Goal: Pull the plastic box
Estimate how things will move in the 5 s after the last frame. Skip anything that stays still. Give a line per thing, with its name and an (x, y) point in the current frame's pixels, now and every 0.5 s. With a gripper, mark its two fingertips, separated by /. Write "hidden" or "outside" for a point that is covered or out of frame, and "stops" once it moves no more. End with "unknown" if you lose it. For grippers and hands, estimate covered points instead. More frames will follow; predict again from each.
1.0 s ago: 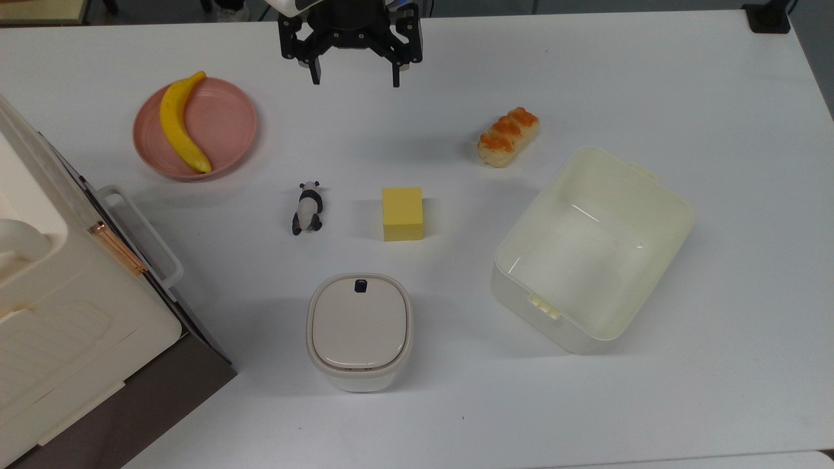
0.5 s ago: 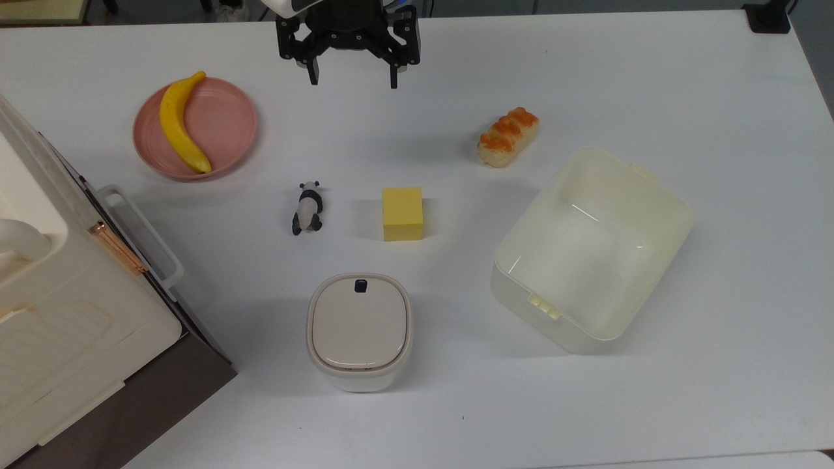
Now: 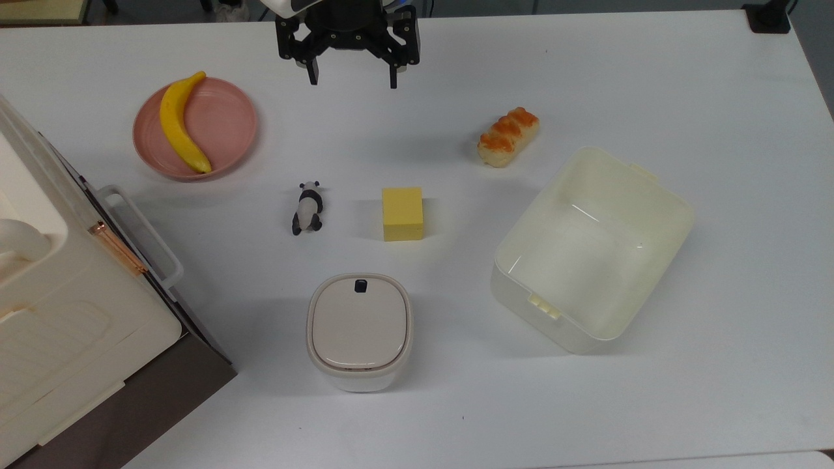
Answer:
translucent plastic box: (592, 250) (592, 250) (592, 250) (592, 250) (592, 250) (592, 250) (592, 250) (592, 250) (592, 250) (585, 245) (576, 238)
gripper: (318, 79)/(391, 83) (318, 79)/(391, 83) (318, 79)/(391, 83) (318, 79)/(391, 83) (318, 79)/(391, 83) (332, 87)/(404, 89) (429, 133)/(497, 119) (544, 183)/(593, 149) (555, 225)/(594, 191) (532, 221)/(563, 183) (513, 198)/(545, 158)

